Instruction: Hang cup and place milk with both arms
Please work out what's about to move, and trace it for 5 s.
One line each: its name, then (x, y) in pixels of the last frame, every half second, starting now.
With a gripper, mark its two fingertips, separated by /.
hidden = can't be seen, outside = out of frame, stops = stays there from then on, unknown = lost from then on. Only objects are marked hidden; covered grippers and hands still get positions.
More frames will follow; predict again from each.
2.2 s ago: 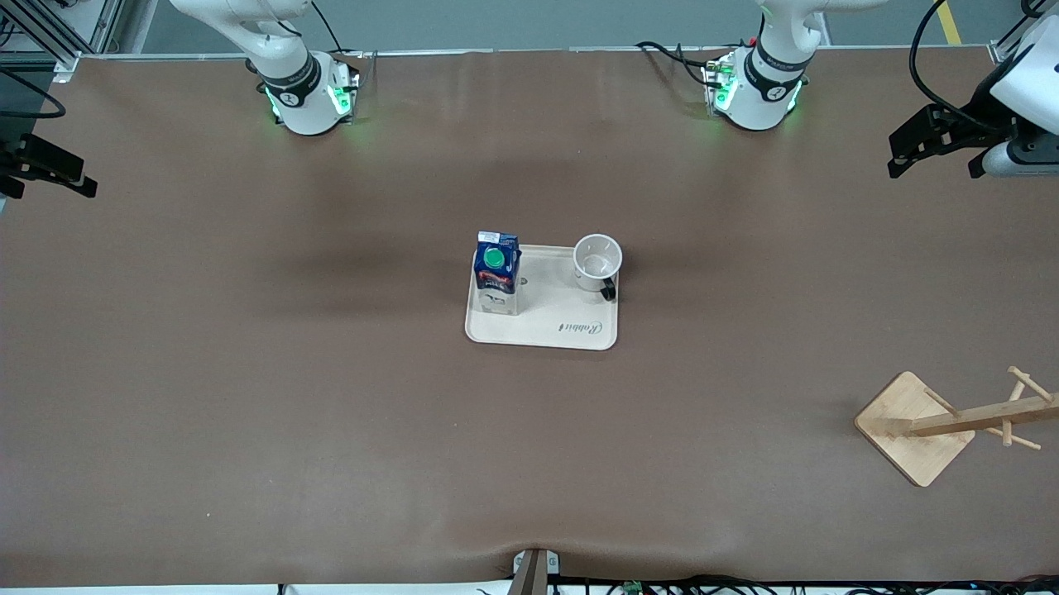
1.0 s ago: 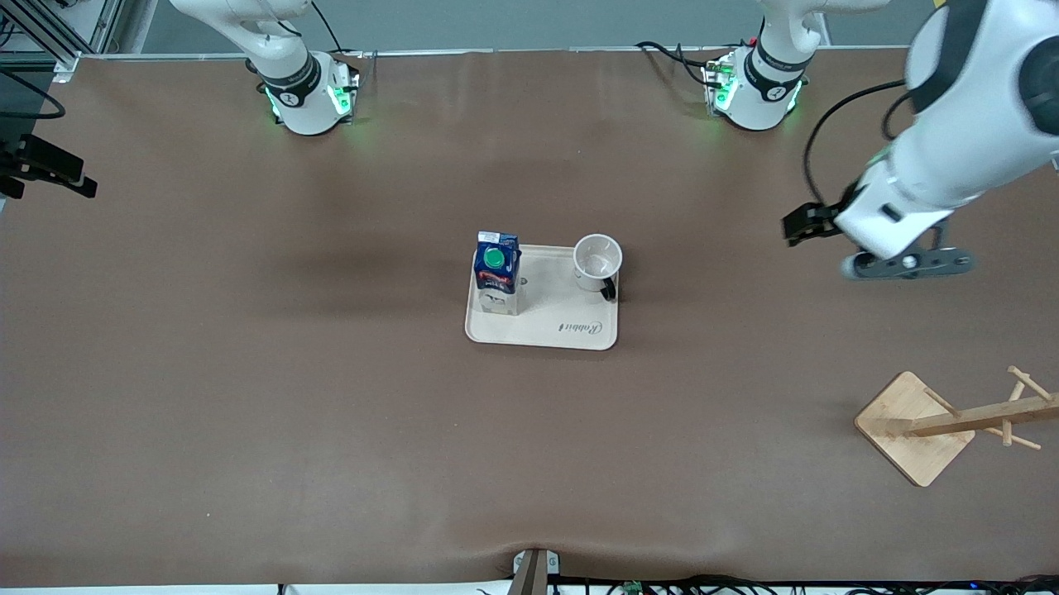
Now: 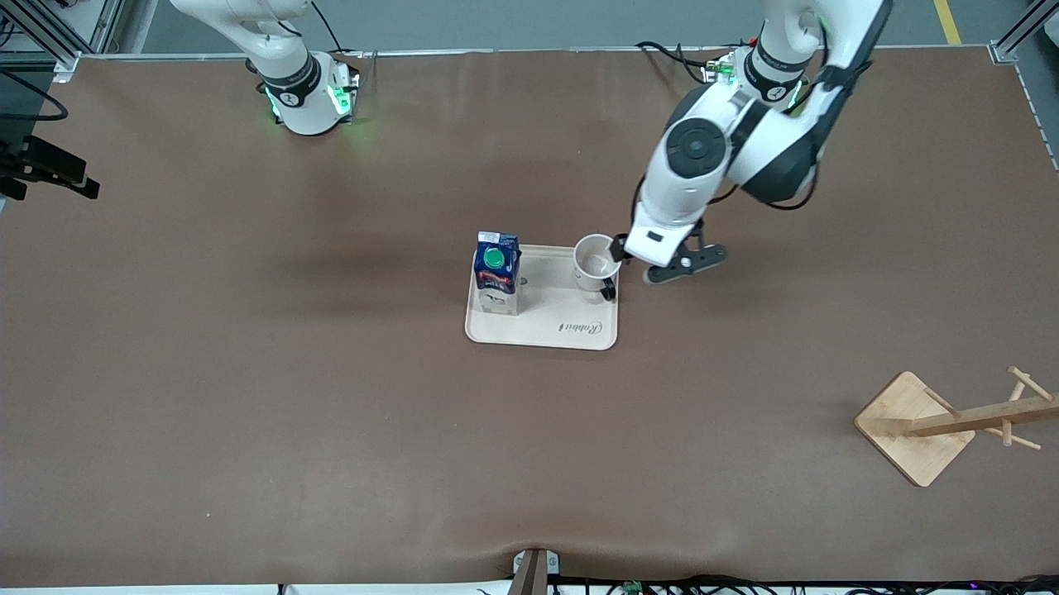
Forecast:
white smiley mug: (597, 264) (597, 264) (597, 264) (596, 272) (594, 285) (668, 301) (770, 315) (876, 312) (947, 305) (980, 318) (990, 331)
blue milk carton: (496, 273) (496, 273) (496, 273) (496, 273) (496, 273) (496, 273) (496, 273) (496, 273) (496, 273) (492, 274) (441, 279)
robot's left gripper: (628, 258)/(673, 243) (599, 256)/(634, 241) (598, 253)/(624, 242) (604, 254)/(608, 252) (605, 268)/(607, 267) (686, 293)/(690, 292) (795, 309)/(799, 308) (915, 308)/(920, 308) (989, 302)/(994, 302) (1010, 321)/(1014, 322) (1019, 333)/(1024, 334)
robot's right gripper: (27, 193)/(95, 192) (28, 194)/(96, 192) (32, 198)/(99, 196) (46, 208)/(112, 206) (104, 258)/(163, 254) (175, 258)/(231, 251) (335, 249)/(390, 250) (427, 261)/(477, 265) (467, 253)/(513, 259) (488, 252)/(524, 261) (436, 250)/(472, 265)

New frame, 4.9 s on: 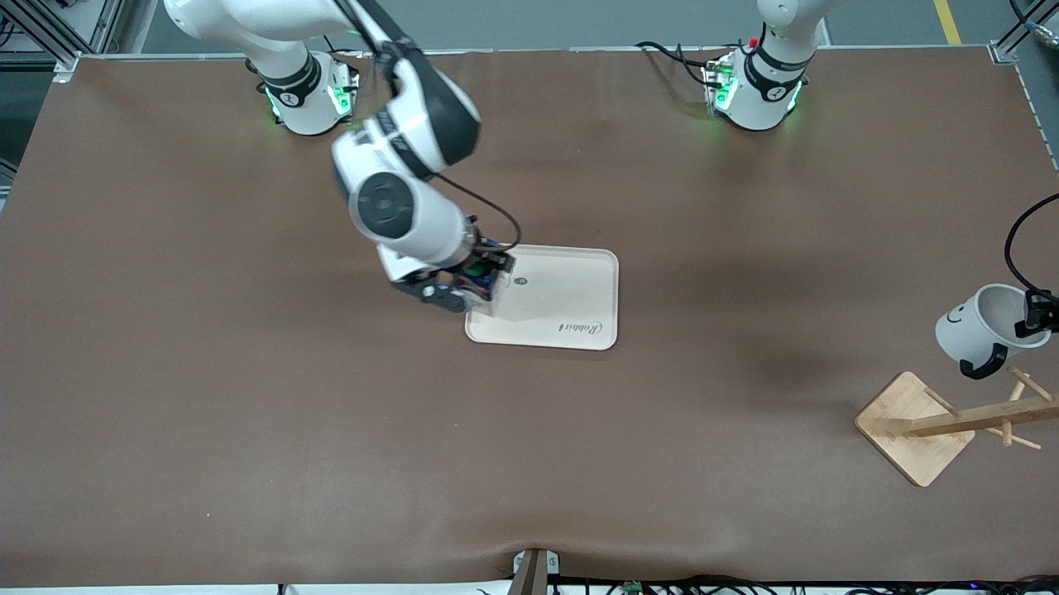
white smiley mug: (988, 329) (996, 339) (1008, 344) (1003, 373) (991, 404) (990, 397) (990, 391) stops
blue milk carton: (478, 278) (329, 283) (216, 279) (198, 271) (213, 265) stops
robot's left gripper: (1019, 331)/(1024, 332) (1029, 341)/(1033, 341) (1043, 346)/(1047, 347) (1040, 346)/(1053, 349) (1013, 349)/outside (964, 328)/(1021, 323) (928, 287)/(990, 281) (911, 263)/(981, 259) (894, 221)/(966, 217) (889, 195)/(960, 191) (885, 185)/(955, 182)
robot's right gripper: (464, 250)/(501, 264) (304, 258)/(341, 268) (162, 255)/(196, 256) (173, 250)/(204, 251) (183, 247)/(211, 247) (179, 246)/(214, 245) (144, 244)/(185, 242) (36, 266)/(92, 260) outside/(64, 277) outside/(76, 261) (58, 206)/(124, 214)

